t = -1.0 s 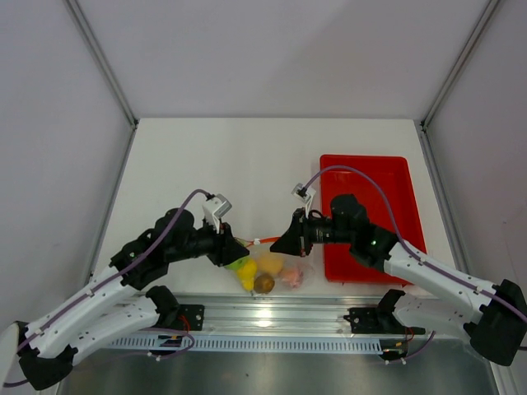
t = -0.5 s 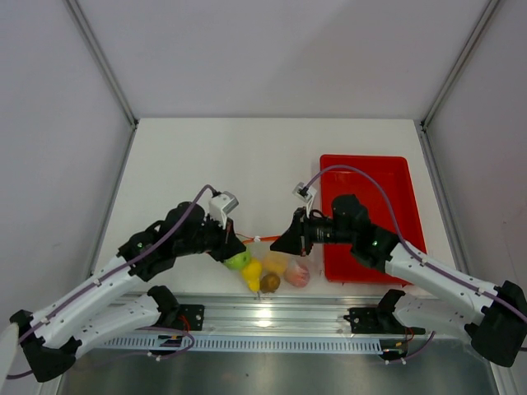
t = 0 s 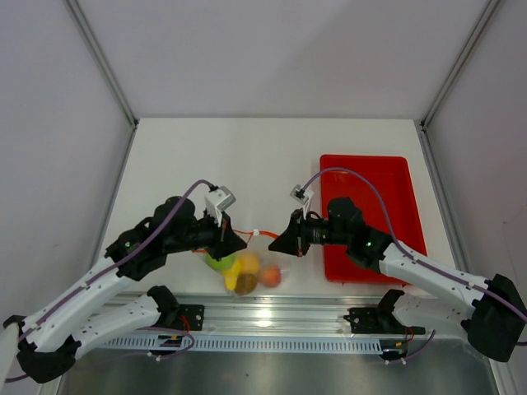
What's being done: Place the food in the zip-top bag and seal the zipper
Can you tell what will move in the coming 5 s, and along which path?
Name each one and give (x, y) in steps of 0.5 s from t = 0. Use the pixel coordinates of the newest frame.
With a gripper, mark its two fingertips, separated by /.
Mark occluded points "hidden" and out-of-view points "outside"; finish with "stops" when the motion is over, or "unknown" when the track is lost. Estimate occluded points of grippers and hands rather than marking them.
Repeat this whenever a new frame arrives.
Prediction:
clear zip-top bag with orange zipper: (246, 259) (254, 265) (254, 268) (255, 269) (255, 269) (256, 269) (254, 265) (253, 267) (258, 263) (264, 260) (271, 258)
green apple: (220, 258) (231, 266) (228, 266) (227, 264) (227, 263) (228, 265) (231, 271) (232, 275) (238, 273) (244, 270) (250, 267)
yellow pear: (231, 272) (251, 278) (250, 279) (247, 279) (246, 278) (247, 279) (252, 278) (250, 283) (255, 282) (259, 281) (263, 279)
yellow-orange round fruit: (248, 263) (267, 264) (266, 265) (267, 268) (266, 269) (266, 269) (264, 262) (257, 266) (261, 264) (265, 262) (269, 259)
brown kiwi: (245, 284) (269, 284) (267, 286) (264, 288) (262, 289) (263, 289) (267, 284) (265, 286) (269, 285) (273, 283) (277, 280)
pinkish-red peach: (270, 276) (291, 270) (290, 274) (289, 280) (287, 282) (288, 280) (287, 269) (280, 269) (283, 267) (286, 265) (289, 263)
robot's left gripper: (246, 243)/(246, 243) (239, 244)/(247, 252) (247, 236)/(256, 247) (252, 241)/(256, 247) (254, 244)/(257, 248) (256, 246)/(256, 247) (250, 249)/(250, 249) (239, 256)/(239, 257) (235, 262)/(235, 262) (234, 263)/(234, 264) (231, 266)/(232, 267)
robot's right gripper: (269, 247)/(269, 247) (267, 251)/(267, 251) (265, 257)/(265, 257) (265, 259)/(265, 259) (264, 259)/(264, 259) (264, 259)/(264, 259) (276, 243)/(276, 243) (280, 243)/(280, 243) (286, 237)/(286, 237) (295, 233)/(295, 233) (300, 229)/(300, 229)

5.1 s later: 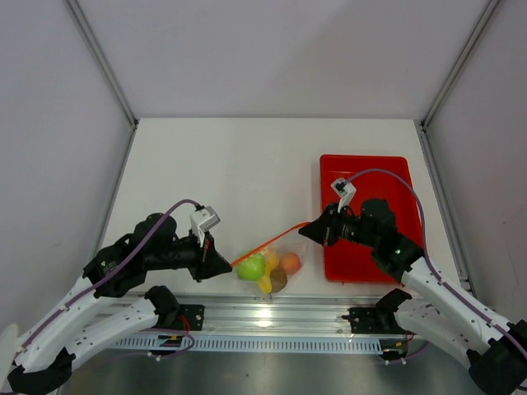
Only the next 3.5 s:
clear zip-top bag with orange zipper: (272, 258) (273, 257) (269, 248) (250, 213) (247, 201) (250, 197) stops
green apple: (250, 267) (252, 268) (247, 258) (229, 215) (226, 194) (230, 188) stops
yellow pear: (263, 279) (267, 278) (264, 270) (246, 232) (232, 208) (234, 204) stops
yellow-orange round fruit: (269, 259) (272, 258) (270, 250) (261, 222) (255, 208) stops
brown kiwi: (278, 280) (281, 278) (279, 270) (263, 240) (245, 221) stops
pinkish-red peach: (290, 263) (293, 260) (292, 253) (282, 230) (269, 220) stops
robot's left gripper: (231, 267)/(231, 267) (228, 266)/(232, 272) (210, 246)/(228, 263) (208, 245)/(225, 263) (211, 249)/(228, 266) (216, 251)/(232, 267) (218, 250)/(235, 264) (227, 231)/(245, 242)
robot's right gripper: (300, 229)/(300, 229) (299, 230)/(299, 230) (289, 224)/(289, 224) (265, 180)/(265, 180) (269, 171)/(269, 171) (271, 166)/(290, 170) (273, 161)/(301, 158) (316, 214)/(345, 214)

